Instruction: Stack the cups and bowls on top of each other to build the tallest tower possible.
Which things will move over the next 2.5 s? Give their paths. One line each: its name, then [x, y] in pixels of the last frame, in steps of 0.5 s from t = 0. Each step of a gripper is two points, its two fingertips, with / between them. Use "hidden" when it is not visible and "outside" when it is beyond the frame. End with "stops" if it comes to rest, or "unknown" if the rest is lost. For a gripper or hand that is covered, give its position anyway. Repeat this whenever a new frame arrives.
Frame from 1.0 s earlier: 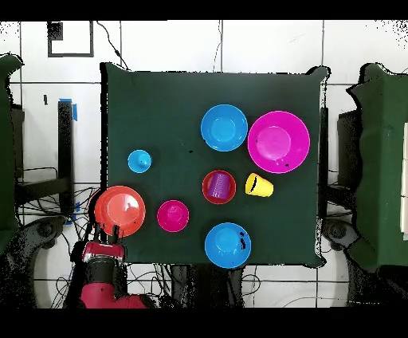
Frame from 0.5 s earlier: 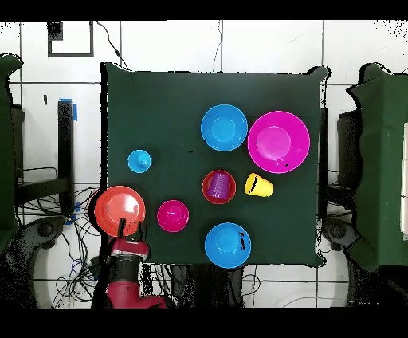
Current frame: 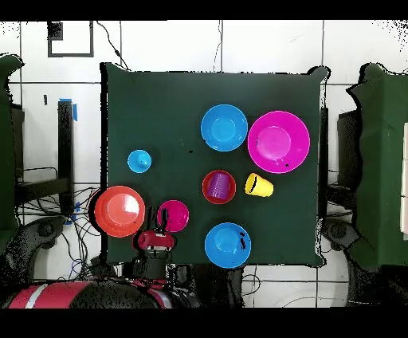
gripper: [155, 207]/[165, 209] [179, 209]/[188, 209] [196, 208]/[204, 210] [198, 209]/[205, 211] [191, 213]/[199, 211] [187, 210]/[196, 208]

